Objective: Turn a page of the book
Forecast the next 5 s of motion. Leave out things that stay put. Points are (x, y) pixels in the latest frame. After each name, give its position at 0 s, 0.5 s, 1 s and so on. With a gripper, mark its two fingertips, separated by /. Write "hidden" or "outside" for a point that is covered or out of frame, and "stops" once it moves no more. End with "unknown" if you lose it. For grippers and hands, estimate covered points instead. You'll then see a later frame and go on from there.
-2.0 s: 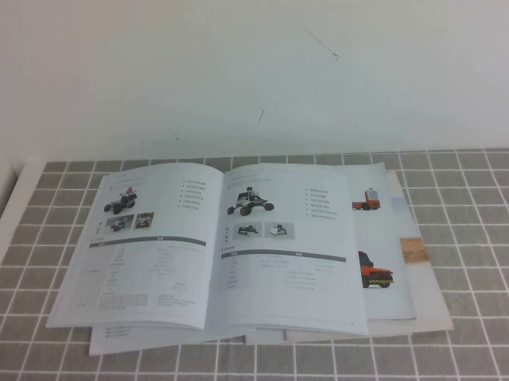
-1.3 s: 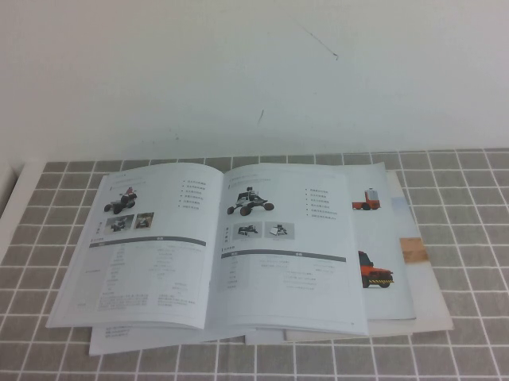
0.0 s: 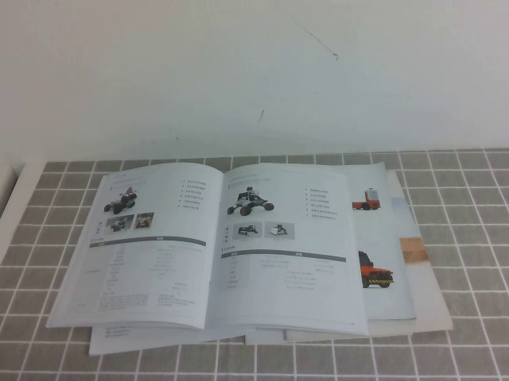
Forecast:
robot's left gripper: outside outside outside outside outside (60, 186)/(60, 186) (171, 239)/(171, 239) (183, 269)/(183, 269) (182, 290)/(182, 290) stops
robot's right gripper: outside outside outside outside outside outside (432, 215)/(433, 215) (355, 256)/(370, 253) (349, 274)/(366, 272) (341, 265)/(358, 264) (345, 262)/(362, 261)

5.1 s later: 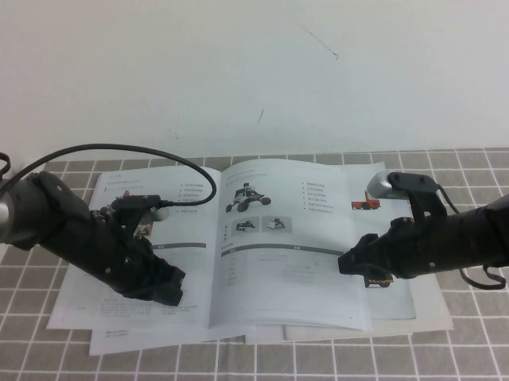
open white booklet: (215, 247) (215, 245) (215, 243) (216, 241) (216, 238) (216, 236) (216, 236) (213, 235) (209, 235) (205, 235) (199, 236)
printed booklet page: (285, 241) (282, 236) (279, 232) (273, 224) (254, 204) (239, 195) (221, 196) (215, 196) (230, 198) (246, 205) (252, 214)
robot's left gripper: (186, 289)/(186, 289) (186, 289)/(186, 289) (186, 289)/(186, 289) (186, 289)/(186, 289) (186, 289)/(186, 289) (186, 290)/(186, 290) (186, 289)/(186, 289) (197, 243)/(197, 243) (261, 44)/(261, 44) (335, 150)/(335, 150) (317, 137)/(317, 137)
robot's right gripper: (345, 262)/(363, 261) (343, 270)/(360, 269) (336, 265)/(353, 265) (317, 252)/(332, 252) (287, 219)/(297, 218) (277, 198)/(284, 194) (280, 220)/(290, 211) (294, 232)/(306, 219) (294, 232)/(307, 220) (298, 238)/(311, 226) (292, 237)/(304, 224)

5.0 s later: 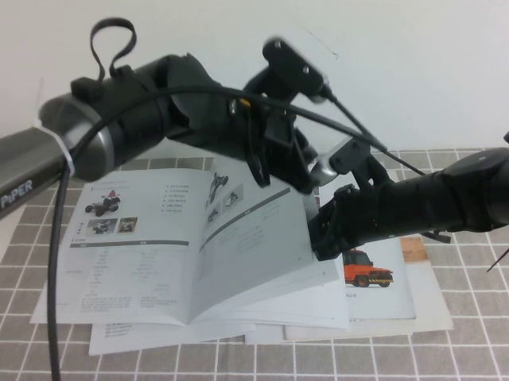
printed booklet page: (252, 214) (252, 215) (252, 216) (252, 214) (251, 214) (245, 210) (239, 207) (234, 203) (188, 220) (143, 238) (125, 244)
robot's left gripper: (317, 137)/(317, 137) (310, 98)/(310, 98) (305, 144)/(305, 144) (274, 165)/(274, 165) (251, 205)/(251, 205) (272, 316)/(272, 316) (269, 273)/(269, 273) (256, 240)/(256, 240) (168, 211)/(168, 211) (174, 239)/(174, 239) (178, 219)/(178, 219)
robot's right gripper: (292, 237)/(304, 224) (291, 238)/(303, 225) (291, 239)/(303, 226) (291, 238)/(303, 225) (288, 230)/(300, 219) (283, 223)/(296, 213) (282, 222)/(295, 213) (281, 223)/(294, 213) (286, 223)/(299, 212) (316, 220)/(331, 211) (385, 143)/(387, 142)

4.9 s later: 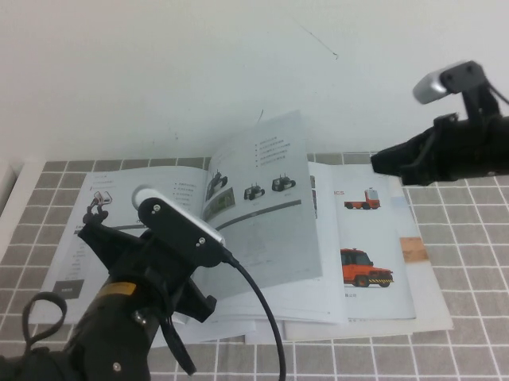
robot's left gripper: (179, 219)/(179, 219) (199, 228)/(199, 228) (245, 258)/(245, 258) (246, 259)/(246, 259) (208, 186)/(208, 186) (64, 212)/(64, 212) (83, 316)/(83, 316) (58, 358)/(58, 358) (83, 318)/(83, 318) (98, 365)/(98, 365) outside
robot's right gripper: (377, 160)/(381, 158) (312, 169)/(312, 169) (285, 201)/(285, 201) (295, 272)/(295, 272) (296, 264)/(296, 264) (316, 126)/(317, 126) (455, 88)/(455, 87) outside outside outside outside

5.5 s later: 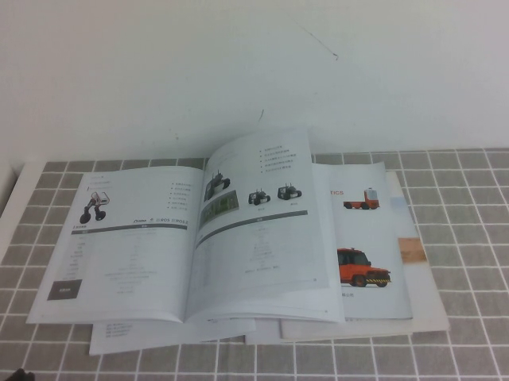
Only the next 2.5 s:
robot's left gripper: (37, 364)/(37, 364) outside stops

